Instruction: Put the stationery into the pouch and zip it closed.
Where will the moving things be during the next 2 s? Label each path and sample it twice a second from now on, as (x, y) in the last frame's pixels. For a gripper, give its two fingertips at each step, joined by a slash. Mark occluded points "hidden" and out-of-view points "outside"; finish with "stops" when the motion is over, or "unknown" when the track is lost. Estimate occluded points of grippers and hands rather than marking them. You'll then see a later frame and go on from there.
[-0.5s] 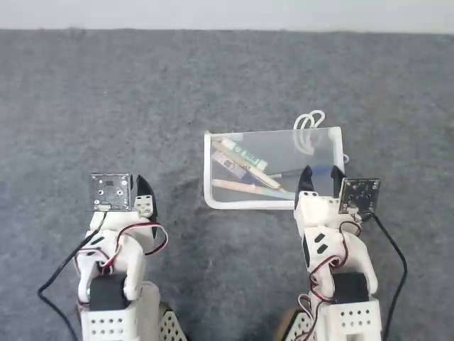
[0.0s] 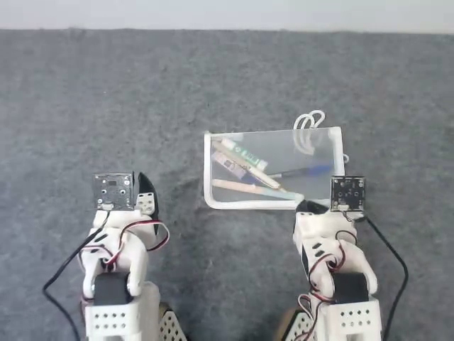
left gripper: (133, 171)/(140, 172) (135, 170)/(142, 170) (137, 183)/(144, 183) (140, 199)/(147, 199) (143, 215)/(150, 215)
right gripper: (304, 200)/(328, 203) (317, 229)/(333, 232) (323, 236)/(336, 238) (328, 238)/(338, 240) (333, 239)/(341, 242)

